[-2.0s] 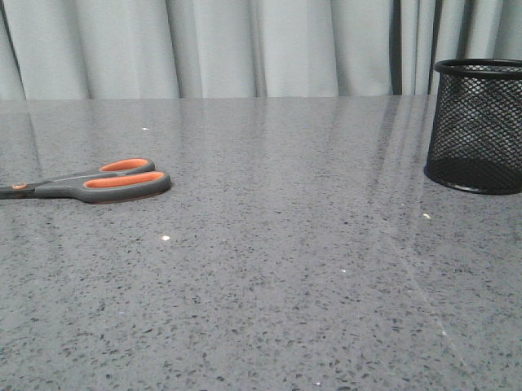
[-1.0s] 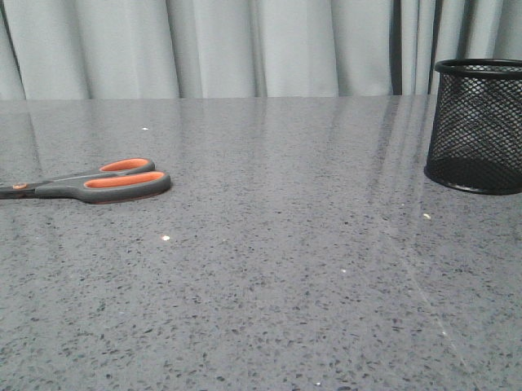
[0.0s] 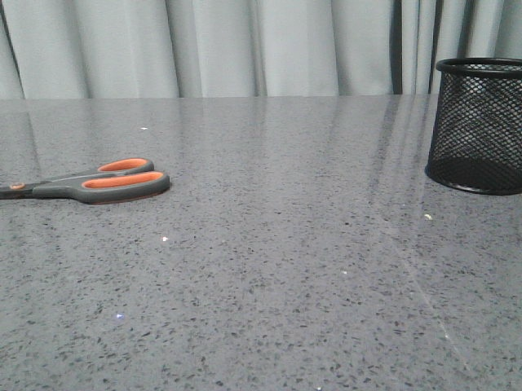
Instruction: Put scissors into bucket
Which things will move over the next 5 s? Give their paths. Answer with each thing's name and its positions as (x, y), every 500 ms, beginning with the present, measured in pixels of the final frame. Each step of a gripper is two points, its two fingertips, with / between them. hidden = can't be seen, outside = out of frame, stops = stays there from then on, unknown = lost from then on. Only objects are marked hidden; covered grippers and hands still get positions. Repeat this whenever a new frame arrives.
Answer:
robot's left gripper: outside outside outside outside outside outside (47, 113)/(24, 142) (24, 125)/(1, 152) (47, 147)/(23, 170) (52, 168)/(31, 189) (63, 169)/(46, 191)

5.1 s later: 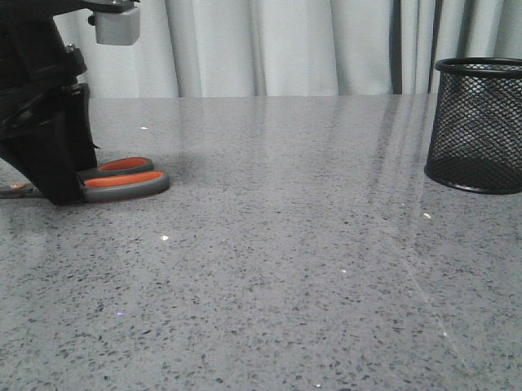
grey and orange scissors: (72, 185) (72, 185) (72, 185) (73, 171) (76, 147) (77, 128) hidden hidden hidden hidden hidden
robot's left gripper: (68, 169)/(51, 190) (50, 173)/(35, 194) (43, 183)/(22, 203) (43, 183)/(21, 204) (42, 186)/(31, 196) (59, 90)/(53, 100) outside outside outside outside outside

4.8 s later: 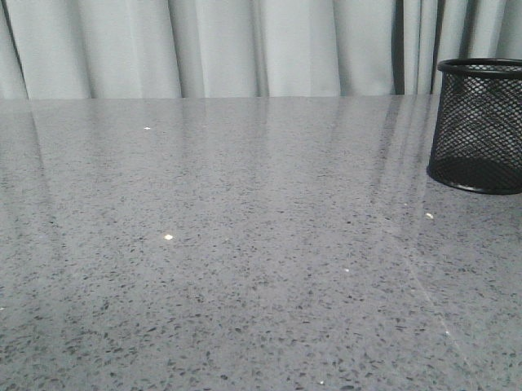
grey and orange scissors: hidden (512, 2) (511, 38) (511, 74) (506, 79) (499, 80) stops

